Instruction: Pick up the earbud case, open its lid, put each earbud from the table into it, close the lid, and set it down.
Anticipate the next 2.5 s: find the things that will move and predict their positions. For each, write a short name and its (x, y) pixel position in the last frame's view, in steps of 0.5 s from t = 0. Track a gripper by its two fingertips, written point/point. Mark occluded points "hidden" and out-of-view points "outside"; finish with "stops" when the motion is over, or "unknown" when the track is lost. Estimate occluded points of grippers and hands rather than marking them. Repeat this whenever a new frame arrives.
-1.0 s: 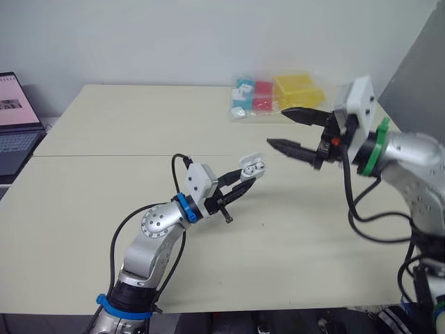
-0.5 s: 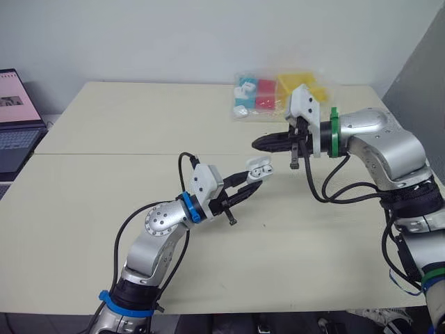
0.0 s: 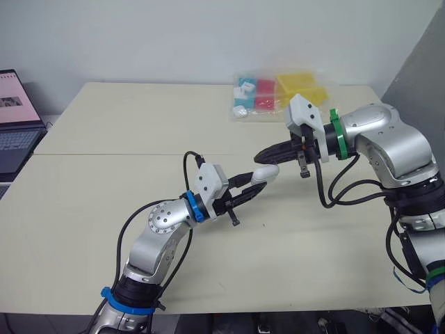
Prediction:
white earbud case: (265, 175) (254, 184) (242, 193) (232, 196) (224, 197) (227, 197)
left gripper: (259, 174)/(267, 182) (249, 184)/(256, 190) (238, 194)/(244, 198) (224, 198)/(233, 205) (193, 203)/(209, 220) (168, 186)/(181, 216)
right gripper: (254, 158)/(254, 161) (264, 165)/(264, 168) (273, 172)/(273, 175) (271, 187)/(271, 190) (284, 190)/(284, 200) (306, 175)/(307, 214)

